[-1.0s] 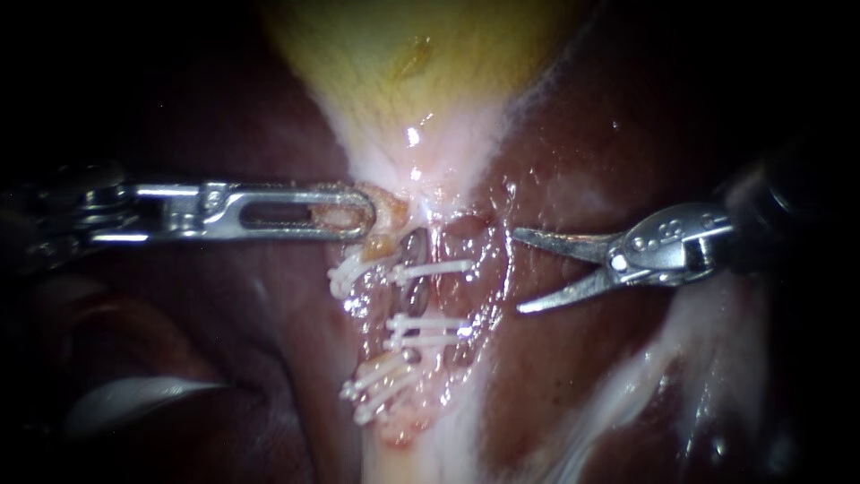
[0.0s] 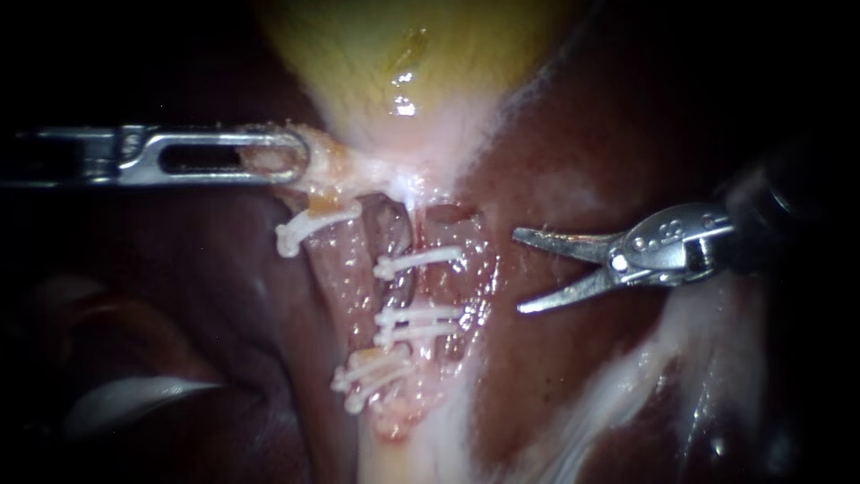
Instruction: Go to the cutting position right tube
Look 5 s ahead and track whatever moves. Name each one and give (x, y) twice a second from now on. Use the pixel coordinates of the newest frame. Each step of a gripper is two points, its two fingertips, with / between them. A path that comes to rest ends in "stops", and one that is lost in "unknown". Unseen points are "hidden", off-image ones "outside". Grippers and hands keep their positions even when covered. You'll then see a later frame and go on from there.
thin red tube with white clips: (421, 285) (413, 278) (411, 278) (411, 278) (411, 278) (410, 278) (406, 277) (406, 277) (408, 278) (405, 279) (400, 279)
left gripper: (308, 157)/(302, 148) (292, 147)/(286, 137) (290, 149)/(285, 140) stops
right gripper: (513, 233)/(517, 309) (504, 234)/(507, 312) (478, 243)/(474, 317) (451, 251)/(445, 321) (427, 260)/(417, 322) (408, 276)/(394, 329) (399, 276)/(376, 324) (403, 272)/(375, 316) (402, 279)/(379, 325) (384, 286)/(376, 337) (359, 278)/(366, 334)

